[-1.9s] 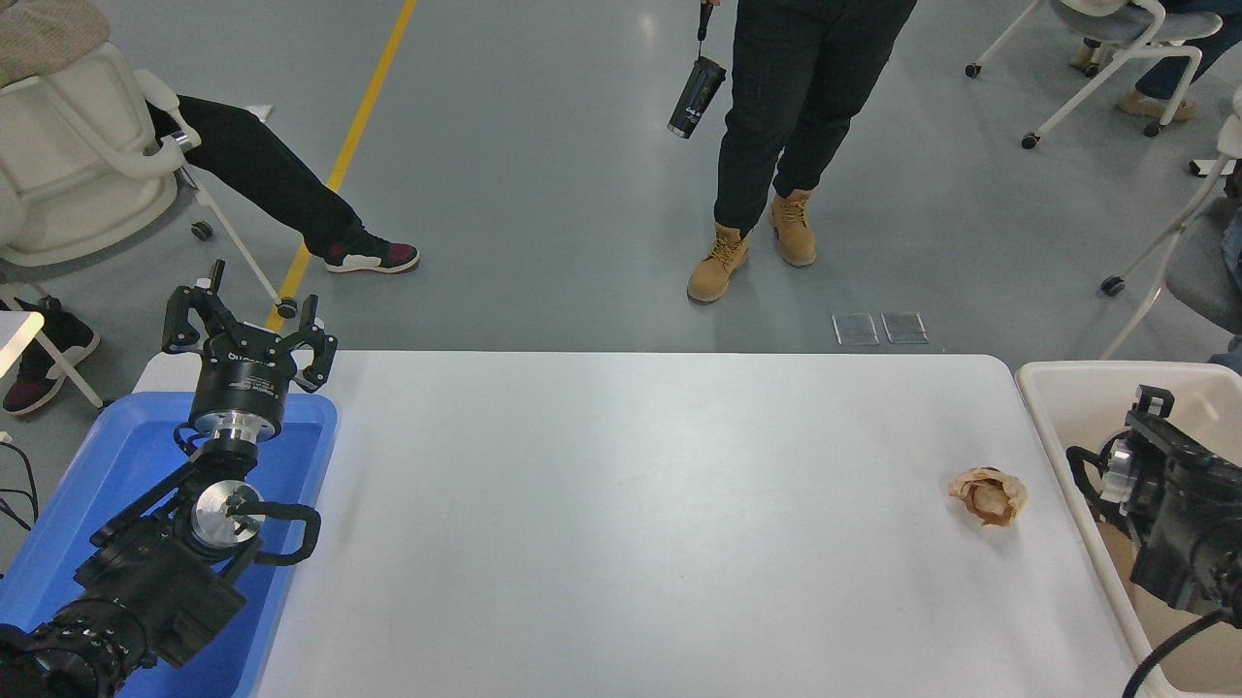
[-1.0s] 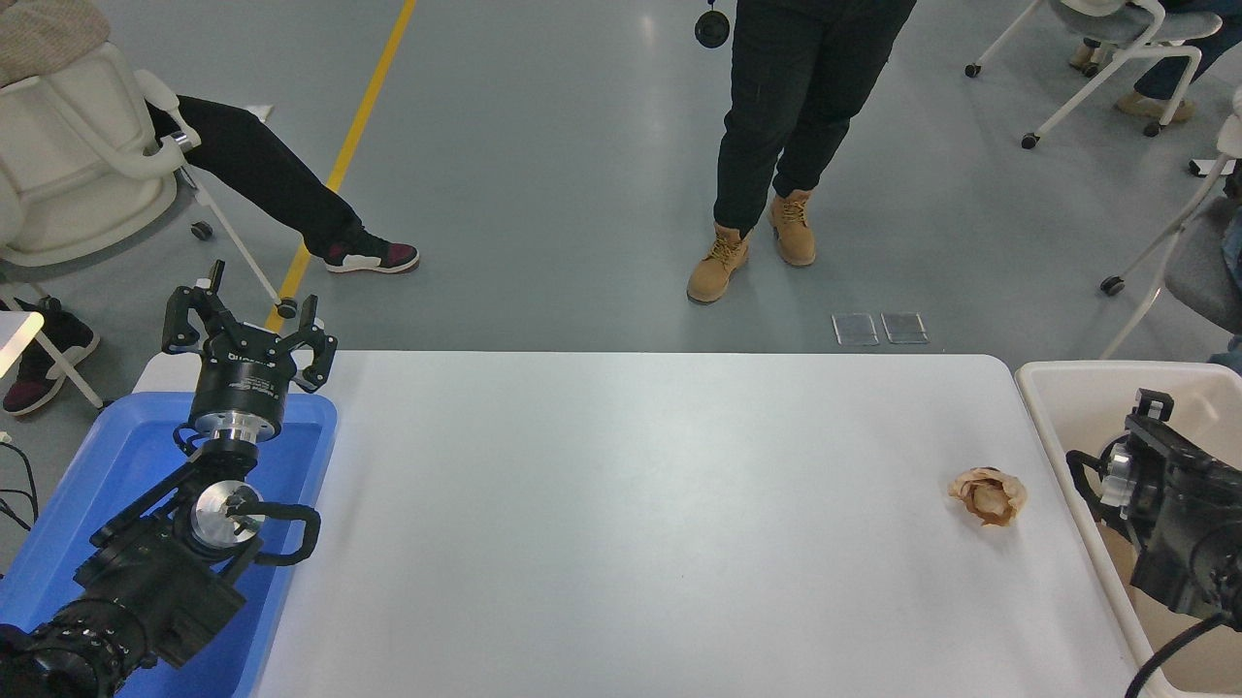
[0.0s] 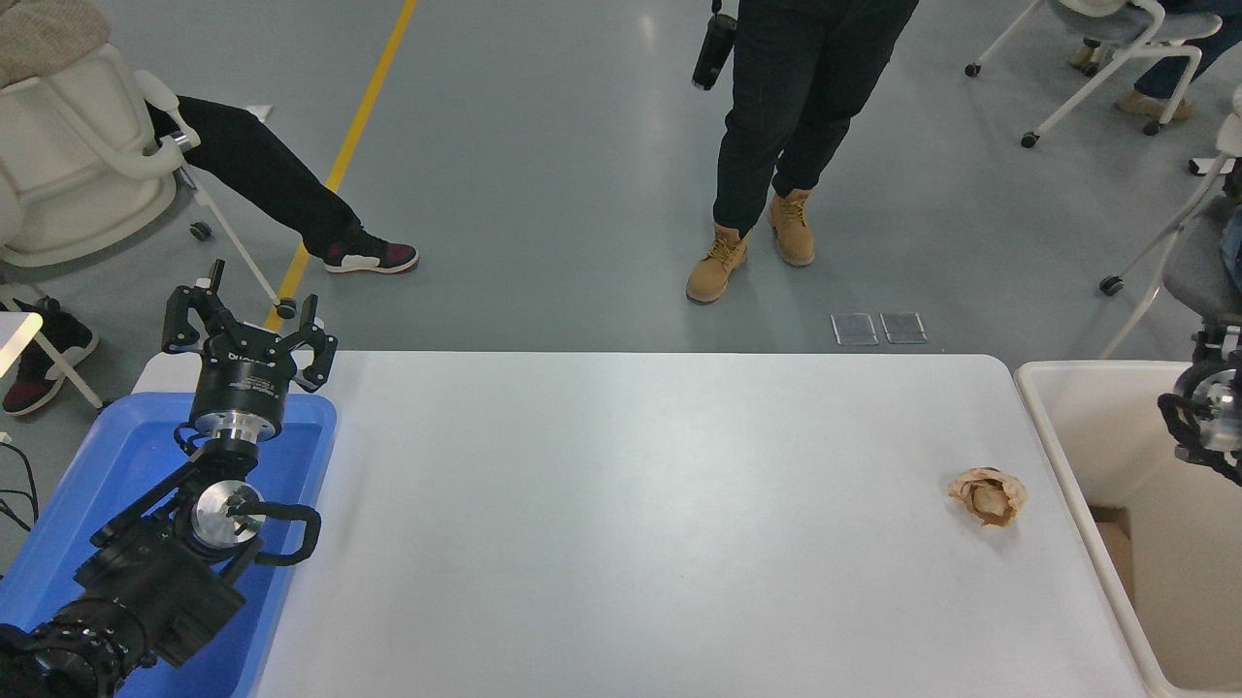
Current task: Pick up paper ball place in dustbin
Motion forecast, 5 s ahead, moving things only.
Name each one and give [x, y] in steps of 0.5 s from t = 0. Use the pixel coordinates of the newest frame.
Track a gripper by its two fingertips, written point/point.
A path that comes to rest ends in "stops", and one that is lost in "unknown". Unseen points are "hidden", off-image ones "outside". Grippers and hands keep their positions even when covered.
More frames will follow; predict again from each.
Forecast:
crumpled brown paper ball: [988, 496] [988, 496] [988, 496] [988, 496] [988, 496] [988, 496] [988, 496] [988, 496] [994, 501] [1019, 448] [1052, 351]
robot's right gripper: [1208, 350]/[1187, 426] [1138, 226]/[1174, 301] [995, 224]/[1071, 280] [953, 226]/[1051, 271] [955, 227]/[1065, 260] [989, 336]/[1095, 354] [1005, 406]/[1096, 427] [975, 444]/[1054, 473] [1007, 494]/[1007, 494] [1011, 448]/[1011, 448] [1054, 344]/[1054, 344]

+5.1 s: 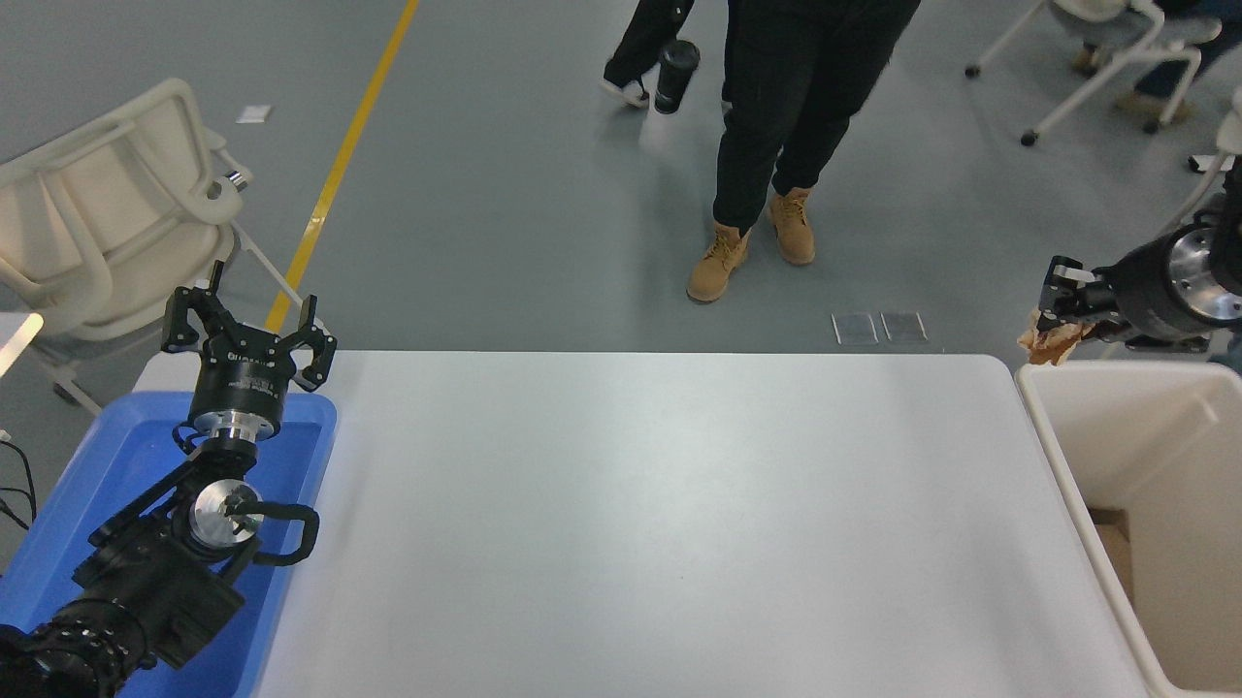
crumpled brown paper ball: [1056, 335] [1117, 232] [1218, 202] hidden hidden hidden hidden hidden hidden hidden hidden
robot's right gripper: [1061, 320]/[1061, 320] [1125, 220]/[1125, 220] [1234, 181]/[1234, 181] outside outside outside outside outside [1206, 388]/outside [1057, 296]/[1123, 350] [988, 306]/[1071, 354]

